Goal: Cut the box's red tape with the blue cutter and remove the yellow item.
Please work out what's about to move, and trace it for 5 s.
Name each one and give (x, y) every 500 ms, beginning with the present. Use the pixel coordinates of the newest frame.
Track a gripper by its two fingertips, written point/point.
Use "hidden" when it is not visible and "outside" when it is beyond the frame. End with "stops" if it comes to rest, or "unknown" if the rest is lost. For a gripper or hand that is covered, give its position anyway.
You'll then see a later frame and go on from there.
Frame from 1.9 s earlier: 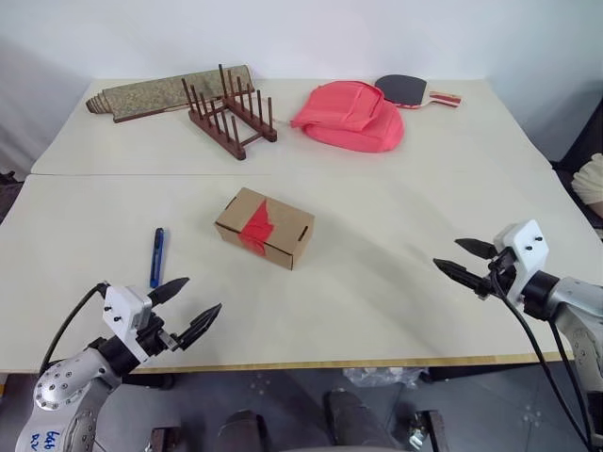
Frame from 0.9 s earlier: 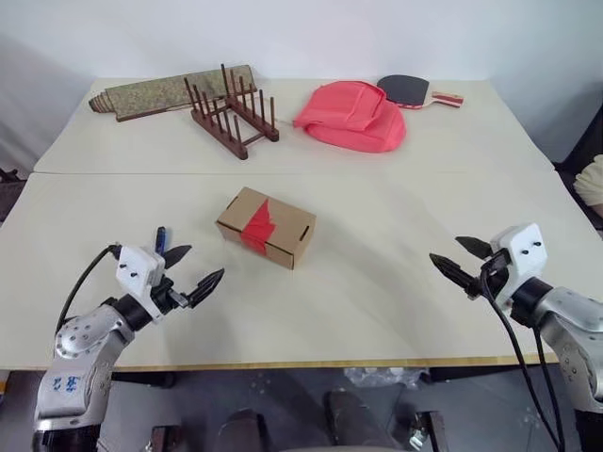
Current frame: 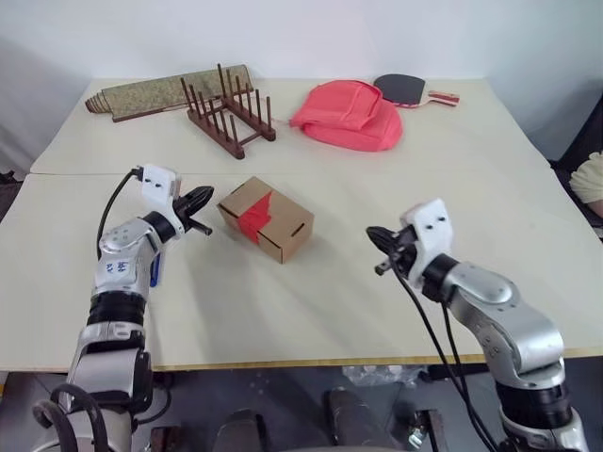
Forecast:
cardboard box with red tape: (266, 219) (281, 222) (305, 228) (316, 242) (326, 255) (339, 265) (349, 266) (353, 274) stops
blue cutter: (156, 257) (154, 256) (154, 256) (167, 252) (180, 247) (191, 244) (202, 239) (204, 239) stops
left gripper: (211, 186)/(214, 189) (237, 204)/(239, 208) (277, 263)/(279, 266) (289, 269)/(290, 272) (301, 274)/(302, 278) (299, 263)/(300, 266) (267, 211)/(269, 215) (310, 238)/(310, 242) (276, 203)/(283, 214) (248, 194)/(284, 207) (184, 256)/(218, 250)
right gripper: (368, 227)/(366, 231) (323, 232)/(321, 235) (341, 190)/(339, 194) (346, 208)/(344, 212) (351, 226)/(349, 229) (375, 249)/(373, 253) (425, 286)/(422, 290) (395, 299)/(392, 303) (468, 269)/(454, 282) (444, 209)/(429, 245) (418, 212)/(411, 246)

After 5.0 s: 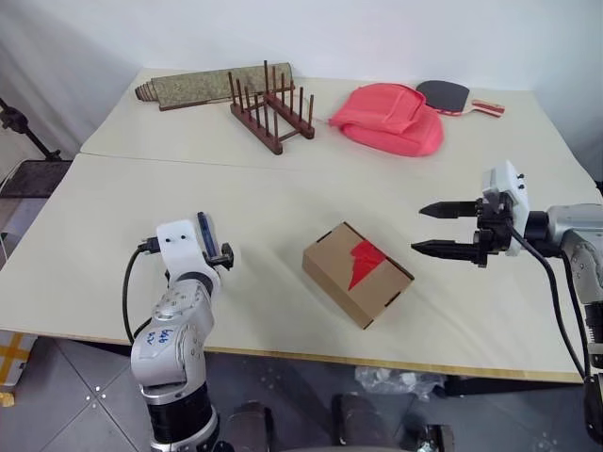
blue cutter: (208, 238) (210, 239) (206, 241) (194, 243) (190, 241) (207, 268) (237, 310) (246, 317) stops
left gripper: (184, 256)/(218, 250) (195, 254)/(217, 250) (200, 255)/(211, 254) (188, 255)/(197, 256) (185, 254)/(193, 255) (198, 280)/(203, 285) (217, 315)/(220, 323) (225, 319)/(227, 327) (229, 316)/(231, 324) stops
right gripper: (418, 212)/(411, 246) (417, 211)/(409, 246) (421, 205)/(412, 239) (413, 202)/(405, 239) (393, 198)/(392, 241) (339, 207)/(342, 261) (287, 273)/(288, 290) (272, 297)/(273, 304) (265, 306)/(267, 313) (278, 305)/(280, 312) (276, 305)/(278, 312)

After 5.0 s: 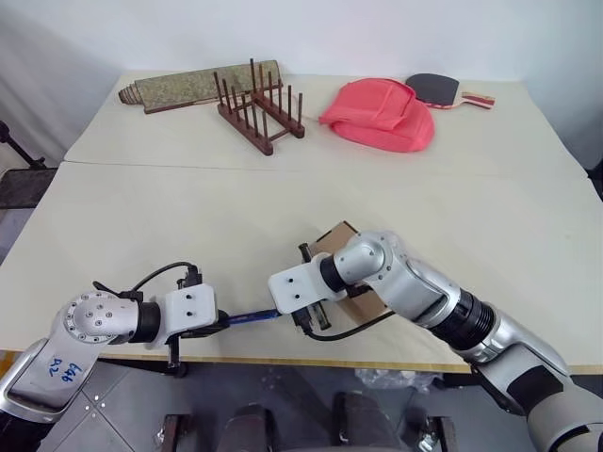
cardboard box with red tape: (359, 274) (359, 274) (359, 277) (359, 277) (366, 277) stops
blue cutter: (247, 317) (247, 319) (249, 321) (249, 323) (253, 311) (255, 309) (256, 310) (258, 316) (259, 321) (261, 327) (259, 328)
left gripper: (228, 315)/(230, 324) (229, 317)/(231, 325) (229, 318)/(231, 327) (231, 319)/(233, 328) (236, 311)/(240, 319) (239, 300)/(243, 317) (239, 290)/(244, 319) (242, 298)/(248, 329) (246, 305)/(251, 337) (250, 324)/(252, 334) (249, 325)/(251, 334)
right gripper: (276, 305)/(278, 312) (272, 313)/(274, 319) (274, 315)/(276, 321) (271, 318)/(273, 325) (264, 290)/(266, 295) (278, 279)/(279, 283) (287, 274)/(288, 278) (289, 289)/(290, 293) (293, 301)/(294, 305) (295, 304)/(296, 308) (286, 317)/(288, 322)

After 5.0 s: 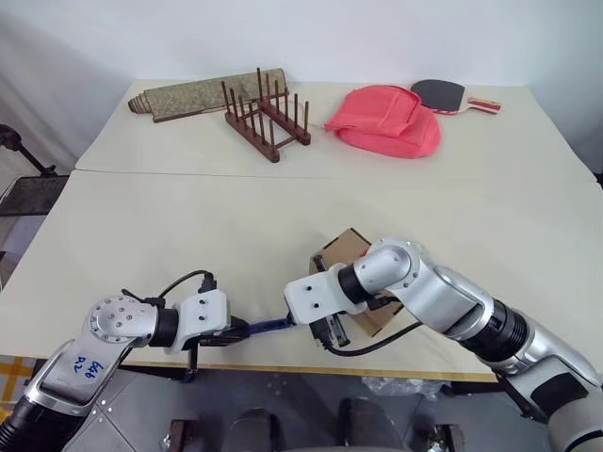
blue cutter: (259, 328) (257, 328) (255, 329) (257, 328) (262, 325) (268, 322) (283, 283) (301, 234) (308, 229) (310, 230) (316, 221)
left gripper: (249, 325)/(251, 334) (248, 326)/(250, 335) (247, 326)/(249, 336) (249, 325)/(250, 335) (253, 323)/(255, 332) (257, 320)/(259, 330) (271, 282)/(273, 292) (286, 235)/(290, 245) (293, 231)/(296, 241) (297, 231)/(301, 242) (293, 228)/(300, 246)
right gripper: (286, 317)/(288, 322) (280, 319)/(282, 324) (271, 322)/(273, 327) (266, 319)/(268, 324) (273, 309)/(274, 313) (280, 299)/(281, 303) (291, 268)/(293, 273) (314, 224)/(317, 231) (311, 224)/(314, 233) (312, 225)/(315, 233) (319, 216)/(322, 224)

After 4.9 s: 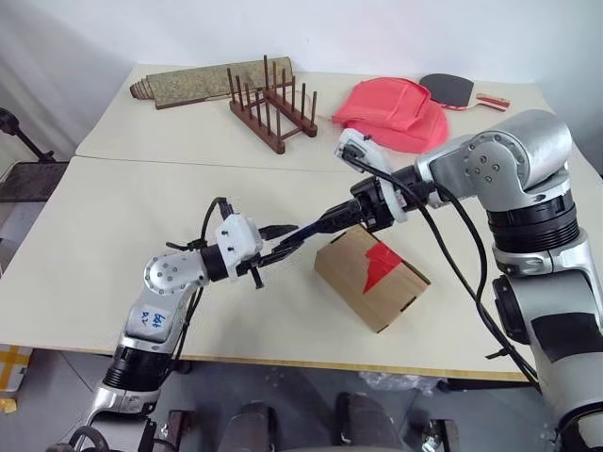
cardboard box with red tape: (371, 277) (374, 277) (380, 279) (382, 279) (384, 279) (384, 278) (384, 278) (385, 277) (385, 275) (388, 276) (390, 277)
blue cutter: (313, 229) (331, 191) (365, 163) (402, 194) (425, 220) (422, 221) (418, 221) (419, 229) (422, 234) (430, 239) (455, 263)
left gripper: (299, 227)/(303, 243) (271, 232)/(285, 256) (290, 235)/(307, 263) (325, 245)/(333, 258) (351, 251)/(353, 255) (353, 251)/(355, 256) (355, 251)/(357, 256) (356, 249)/(357, 254) (357, 247)/(358, 251) (360, 248)/(361, 252) (363, 248)/(364, 252)
right gripper: (315, 224)/(318, 232) (335, 185)/(338, 192) (375, 158)/(378, 165) (413, 191)/(414, 198) (435, 217)/(435, 224) (431, 218)/(431, 225) (427, 218)/(427, 225) (427, 226)/(427, 233) (430, 230)/(431, 236) (438, 236)/(439, 243) (462, 259)/(463, 266)

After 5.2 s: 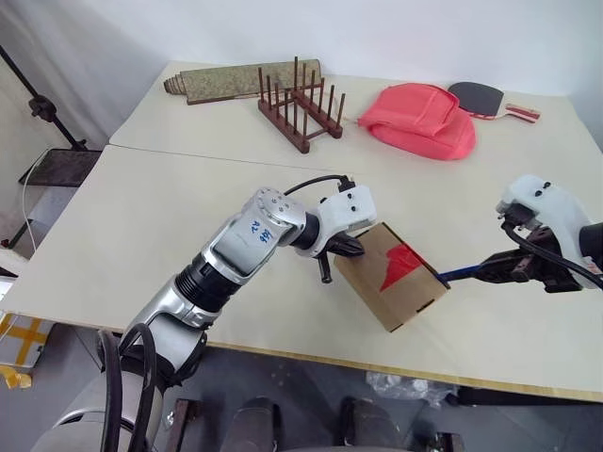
cardboard box with red tape: (391, 277) (389, 276) (389, 276) (379, 273) (386, 275) (367, 272) (358, 279) (361, 281) (360, 282) (362, 282) (366, 282)
blue cutter: (465, 273) (510, 211) (485, 271) (463, 272) (469, 278) (469, 277) (469, 278) (467, 276) (465, 275) (468, 277) (469, 278)
left gripper: (364, 248)/(365, 252) (361, 248)/(362, 252) (361, 247)/(362, 251) (340, 269)/(341, 273) (346, 275)/(347, 280) (338, 253)/(339, 257) (328, 264)/(329, 268) (315, 260)/(316, 264) (344, 256)/(344, 260) stops
right gripper: (471, 268)/(473, 276) (525, 211)/(524, 218) (495, 270)/(499, 282) (488, 229)/(467, 246) (426, 240)/(420, 247) (399, 265)/(399, 270) (391, 277)/(391, 283) (410, 245)/(406, 253) (421, 236)/(399, 260) (421, 245)/(392, 268) (433, 251)/(401, 274)

